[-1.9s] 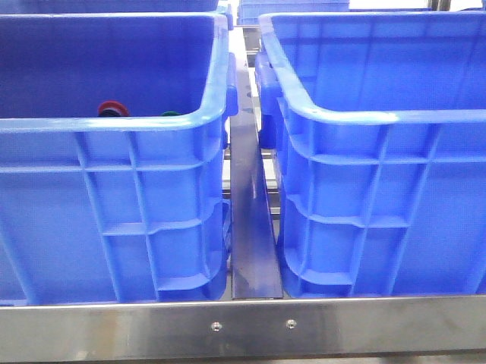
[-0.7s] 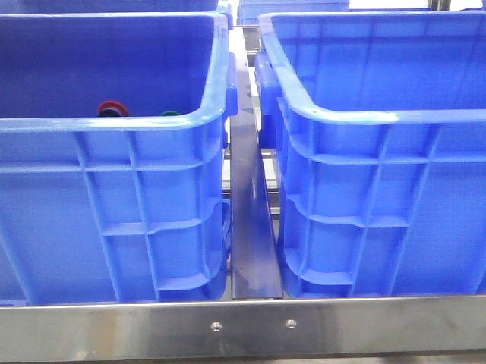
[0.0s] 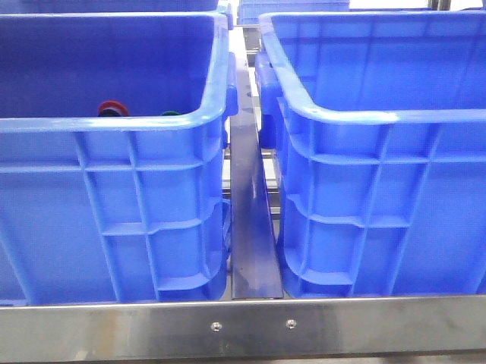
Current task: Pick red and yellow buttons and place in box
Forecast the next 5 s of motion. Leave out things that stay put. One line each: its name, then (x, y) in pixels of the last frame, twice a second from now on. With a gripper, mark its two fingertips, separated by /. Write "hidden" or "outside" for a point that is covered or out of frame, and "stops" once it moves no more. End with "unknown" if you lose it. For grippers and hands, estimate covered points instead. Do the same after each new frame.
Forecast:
red push button: (111, 118) (111, 118) (111, 118) (111, 118) (111, 118) (110, 116) (106, 105) hidden hidden hidden hidden
left gripper: outside outside (0, 45)/(50, 46) (40, 89)/(99, 90) (70, 120)/(131, 121) (78, 133)/(126, 134) (85, 118)/(112, 118) outside outside outside outside

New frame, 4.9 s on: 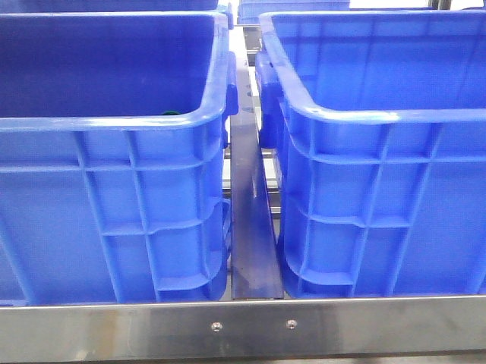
red push button: hidden hidden hidden hidden hidden hidden hidden hidden (421, 39) (396, 101) hidden
right gripper: outside outside outside outside outside outside outside outside (399, 14)/(427, 18) (374, 89)/(399, 92) (374, 107)/(406, 109)

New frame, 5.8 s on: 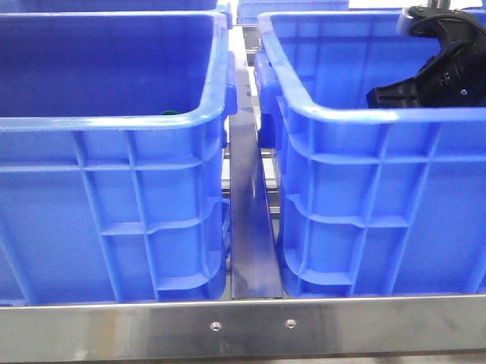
left gripper: outside outside outside outside outside outside (0, 52)/(11, 52) (0, 91)/(28, 90) (0, 130)/(45, 129) (0, 137)/(24, 136) (0, 74)/(26, 73)
right gripper: (375, 134)/(416, 136) (392, 60)/(455, 61) outside outside outside outside outside outside outside outside outside

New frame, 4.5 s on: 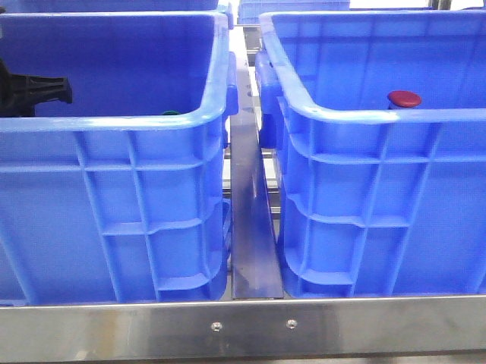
left gripper: (0, 140)/(24, 139) (0, 76)/(26, 76) outside outside outside outside outside outside outside outside outside

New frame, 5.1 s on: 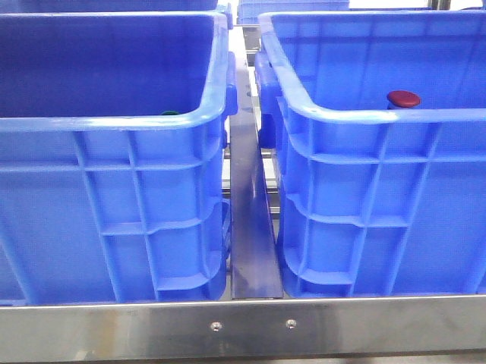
yellow push button: hidden hidden hidden (480, 86) (478, 100) (479, 108) hidden hidden hidden hidden hidden
right gripper: outside outside outside (469, 57)/(484, 61) (461, 84)/(484, 87) (460, 97)/(484, 100) (470, 78)/(484, 81) (477, 62)/(484, 65) outside outside outside

